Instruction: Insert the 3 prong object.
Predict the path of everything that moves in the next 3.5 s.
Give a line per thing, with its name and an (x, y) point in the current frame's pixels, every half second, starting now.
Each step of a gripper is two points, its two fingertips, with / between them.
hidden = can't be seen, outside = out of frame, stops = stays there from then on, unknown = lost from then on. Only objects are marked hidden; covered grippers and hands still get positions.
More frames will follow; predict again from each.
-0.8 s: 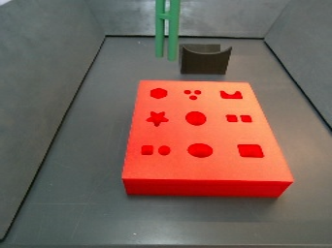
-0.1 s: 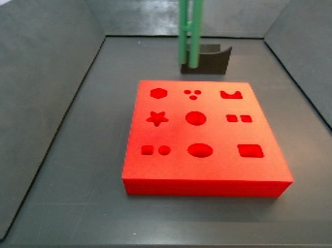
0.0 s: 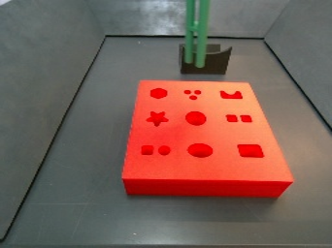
green three-prong peg: (198, 16) (203, 31) (210, 42) (206, 46) (198, 49) (198, 51) (192, 63) (193, 77)
gripper: outside (220, 13)/(194, 11) (221, 23)/(199, 19) (221, 28)/(199, 24) (204, 32)/(182, 28) (208, 33)/(187, 29) (203, 47)/(182, 43) (203, 62)/(184, 57)

